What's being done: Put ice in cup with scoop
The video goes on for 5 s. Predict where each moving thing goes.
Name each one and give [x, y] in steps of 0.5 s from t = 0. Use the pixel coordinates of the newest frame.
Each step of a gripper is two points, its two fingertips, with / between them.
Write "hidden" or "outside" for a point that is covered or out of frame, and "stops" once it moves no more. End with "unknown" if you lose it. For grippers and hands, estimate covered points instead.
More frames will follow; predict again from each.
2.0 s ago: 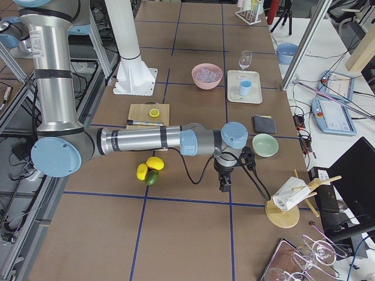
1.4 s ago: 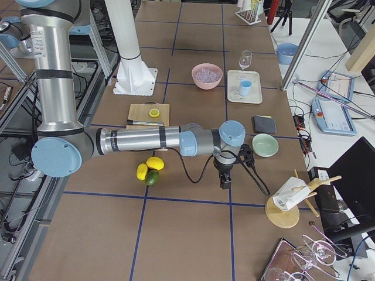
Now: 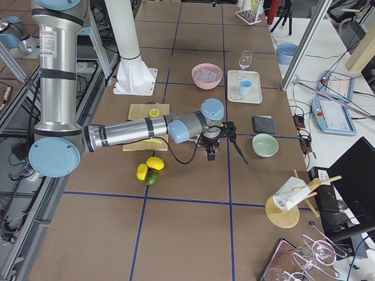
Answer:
metal scoop: [203, 140] [203, 140] [203, 140] [203, 140] [204, 140] [204, 139] [204, 128] [205, 116] [204, 101] [203, 85] [201, 74]
robot's left gripper: [218, 5]/[214, 8] [219, 11]/[212, 13] [218, 15]/[210, 16] [217, 16]/[210, 17] [218, 16]/[210, 17] [218, 26]/[209, 26] [217, 46]/[206, 45] [215, 57]/[203, 58] [213, 65]/[201, 65] [212, 68]/[201, 69] [213, 68]/[201, 69]
robot's right gripper: [208, 142]/[210, 159] [196, 134]/[196, 149] [192, 130]/[189, 143] [187, 130]/[185, 143] [185, 135]/[183, 145] [185, 140]/[184, 143] [185, 131]/[185, 134] [185, 120]/[185, 123] [186, 105]/[187, 108] [186, 89]/[187, 92] [187, 77]/[189, 79]

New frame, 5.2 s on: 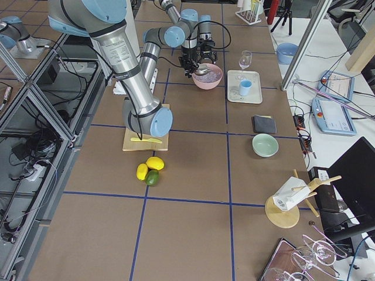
robot's right gripper: [187, 76]/[189, 78] [190, 75]/[193, 76] [193, 74]/[197, 75] [197, 73]/[200, 74] [195, 78]/[198, 78] [193, 83]/[196, 84] [191, 85]/[194, 86] [189, 85]/[192, 86] [189, 84]/[192, 85] stops

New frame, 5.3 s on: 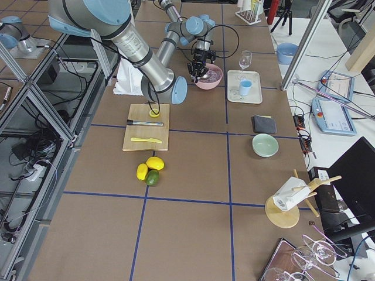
metal scoop: [203, 76] [204, 76] [204, 76] [204, 76] [205, 75] [206, 75] [206, 75] [206, 75] [210, 74] [219, 74] [229, 74]
robot's right gripper: [193, 82]/[196, 83] [194, 80]/[197, 81] [193, 82]/[197, 82] [195, 83]/[198, 84] [195, 84]/[198, 85] [195, 87]/[198, 88] [194, 88]/[197, 89] [193, 90]/[196, 91] [194, 88]/[197, 89] [198, 87]/[201, 88] [211, 87]/[213, 89]

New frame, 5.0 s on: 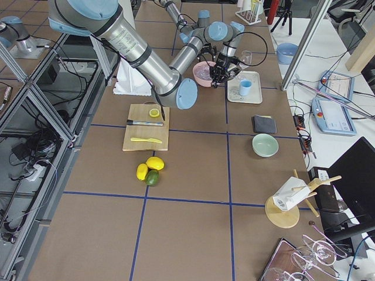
metal scoop: [229, 74] [234, 77] [239, 80] [241, 80] [242, 79] [241, 79] [234, 86] [224, 96] [214, 107] [204, 120] [203, 132]
robot's left gripper: [213, 63]/[201, 64] [213, 62]/[201, 63] [213, 62]/[201, 63] [213, 62]/[201, 63] [211, 61]/[200, 62] [212, 61]/[200, 62] [213, 60]/[201, 61] [216, 54]/[204, 54] stops
robot's right gripper: [211, 87]/[214, 89] [222, 88]/[224, 90] [226, 90]/[229, 91] [229, 88]/[233, 89] [231, 85]/[235, 86] [231, 85]/[234, 86] [224, 93]/[227, 94] [209, 105]/[211, 106] [188, 113]/[188, 115] [178, 123]/[178, 126] [178, 134]/[178, 137]

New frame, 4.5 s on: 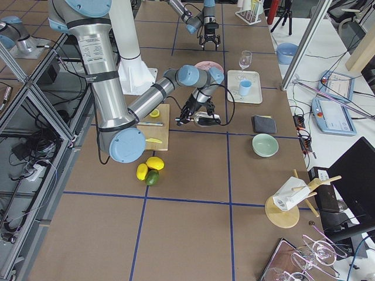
metal scoop: [204, 119] [203, 131] [201, 135] [198, 137] [198, 138] [198, 138] [198, 138] [198, 138] hidden hidden hidden
robot's left gripper: [216, 52]/[204, 52] [216, 52]/[205, 52] [216, 51]/[205, 52] [217, 51]/[205, 51] [219, 47]/[208, 49] [227, 34]/[217, 38] [229, 21]/[222, 28] [228, 11]/[222, 17] [223, 4]/[220, 9] [220, 4]/[218, 9] [218, 3]/[216, 6]
robot's right gripper: [178, 122]/[178, 124] [178, 134]/[178, 136] [177, 136]/[177, 139] [176, 135]/[176, 139] [183, 123]/[182, 134] [199, 125]/[197, 138] [207, 133]/[205, 147] [214, 144]/[214, 160] [219, 152]/[219, 168] [221, 159]/[222, 176] [217, 164]/[218, 182]

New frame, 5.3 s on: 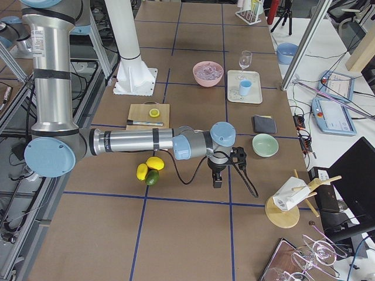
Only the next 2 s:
robot's left gripper: outside/[215, 4] outside stops

